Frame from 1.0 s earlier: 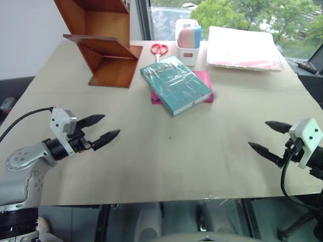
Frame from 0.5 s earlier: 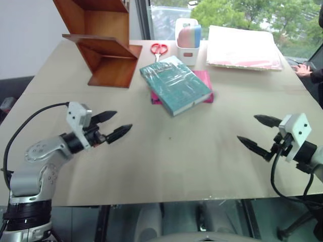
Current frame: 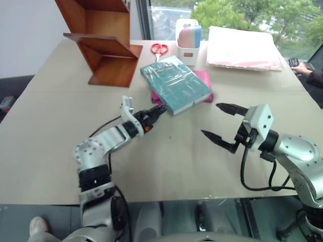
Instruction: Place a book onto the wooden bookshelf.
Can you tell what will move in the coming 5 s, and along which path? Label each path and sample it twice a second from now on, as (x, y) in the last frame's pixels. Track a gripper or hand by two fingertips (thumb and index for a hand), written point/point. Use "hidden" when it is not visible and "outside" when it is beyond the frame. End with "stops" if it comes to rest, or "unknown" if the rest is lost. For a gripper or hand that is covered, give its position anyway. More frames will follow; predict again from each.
teal book: (176, 85) (177, 85) (179, 85) (166, 86) (166, 90) (167, 89) (169, 84) (155, 32) (119, 6) (99, 23) (95, 27)
left gripper: (166, 109)/(165, 105) (166, 109)/(169, 100) (174, 105)/(177, 98) (169, 103)/(171, 97) (168, 104)/(169, 97) (164, 101)/(166, 93) (164, 100)/(166, 93) (137, 44)/(139, 29) (103, 18)/(103, 0) (89, 31)/(91, 13) (89, 37)/(90, 9)
right gripper: (216, 104)/(201, 130) (216, 102)/(200, 127) (216, 100)/(200, 124) (214, 98)/(198, 123) (213, 97)/(197, 122) (213, 97)/(197, 121) (213, 95)/(196, 119) (228, 73)/(206, 96) (236, 58)/(210, 80) (237, 47)/(211, 76) (229, 48)/(206, 83)
human hand: (291, 68)/(295, 64) outside outside (320, 107)/(321, 104) (320, 107)/(321, 105) outside (316, 101)/(318, 99) outside outside outside outside

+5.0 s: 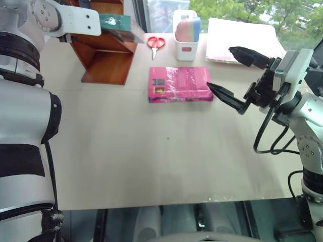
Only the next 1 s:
left gripper: (89, 37)/(90, 9) (78, 39)/(80, 13) (139, 77)/(151, 83)
right gripper: (229, 48)/(206, 83) (228, 36)/(206, 70) (233, 74)/(214, 97)

